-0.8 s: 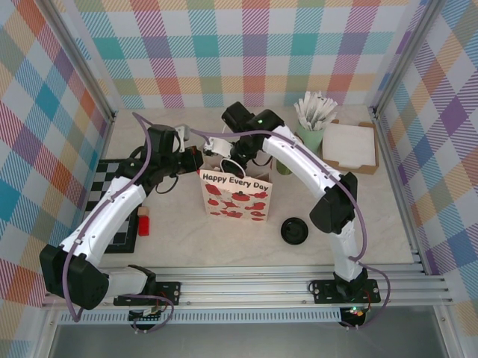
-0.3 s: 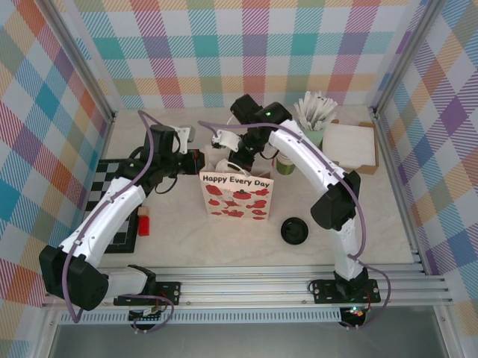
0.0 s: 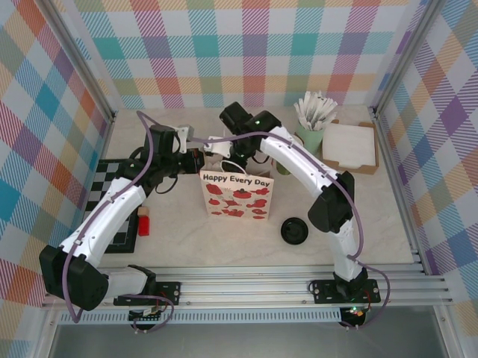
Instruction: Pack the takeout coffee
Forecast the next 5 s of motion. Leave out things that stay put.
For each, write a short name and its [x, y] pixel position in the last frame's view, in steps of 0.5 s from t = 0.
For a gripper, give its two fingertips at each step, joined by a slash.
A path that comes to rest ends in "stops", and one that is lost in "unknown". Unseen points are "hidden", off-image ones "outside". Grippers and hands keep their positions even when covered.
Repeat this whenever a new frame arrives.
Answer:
printed paper bag: [237, 186] [236, 182] [235, 181] [234, 179] [228, 173] [223, 166] [230, 159] [238, 152] stops
robot's left gripper: [203, 158]/[203, 158] [198, 157]/[198, 157] [197, 156]/[197, 156] [195, 156]/[195, 156] [193, 156]/[193, 156] [177, 156]/[177, 156] [191, 143]/[191, 143] [206, 133]/[206, 133] [204, 131]/[211, 130] [180, 118]/[206, 113] [168, 120]/[196, 114]
robot's right gripper: [225, 169]/[226, 169] [227, 182]/[227, 181] [221, 183]/[224, 172] [221, 167]/[232, 140] [246, 129]/[276, 115] [287, 130]/[317, 137] [283, 134]/[314, 140] [299, 167]/[328, 175] [299, 214]/[326, 226] [277, 244]/[305, 251] [278, 240]/[297, 245]

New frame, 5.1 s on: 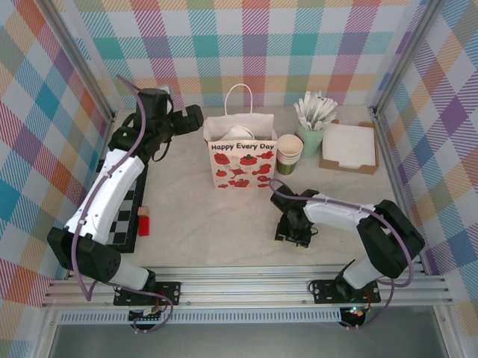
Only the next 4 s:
black cup lid: [294, 231] [302, 208] [309, 186] [312, 177] stops
robot's left gripper: [167, 120]/[195, 113] [165, 121]/[194, 114] [146, 130]/[175, 121] [105, 175]/[134, 160] [110, 200]/[135, 186] [132, 187]/[156, 177] [151, 183]/[176, 180] [146, 179]/[171, 175] [146, 179]/[171, 175]
robot's right gripper: [282, 240]/[297, 244] [291, 215]/[304, 220] [294, 187]/[310, 190] [297, 173]/[323, 176] [338, 176]/[363, 189] [334, 168]/[357, 181] [332, 167]/[356, 176] stops

